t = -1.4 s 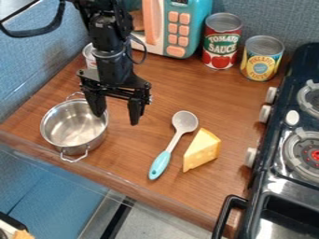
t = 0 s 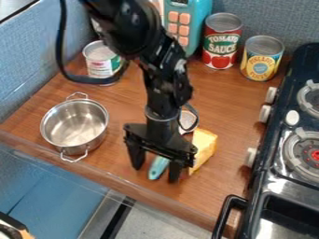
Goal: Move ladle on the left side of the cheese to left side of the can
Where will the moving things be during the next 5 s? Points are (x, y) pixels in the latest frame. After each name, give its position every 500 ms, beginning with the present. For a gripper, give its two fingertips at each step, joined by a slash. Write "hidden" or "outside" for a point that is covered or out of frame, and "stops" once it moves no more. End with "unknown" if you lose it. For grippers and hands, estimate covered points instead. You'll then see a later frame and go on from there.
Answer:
white ladle with light blue handle: (173, 145) (171, 148) (145, 117) (102, 77) (69, 45) (66, 55) (101, 66) (137, 69) (166, 75) (137, 70) (135, 76)
green and white corn can: (103, 63) (103, 63) (103, 63) (103, 63) (103, 63) (103, 63) (122, 71) (157, 81) (186, 89) stops
black robot gripper: (138, 168)/(172, 182) (143, 176)/(161, 183) (116, 143)/(132, 149) (76, 102)/(91, 106) (45, 67)/(59, 71) (44, 74)/(56, 78) (78, 85)/(90, 89) (114, 89)/(128, 93) (142, 95)/(155, 100) (114, 89)/(126, 94) (112, 95)/(124, 98)

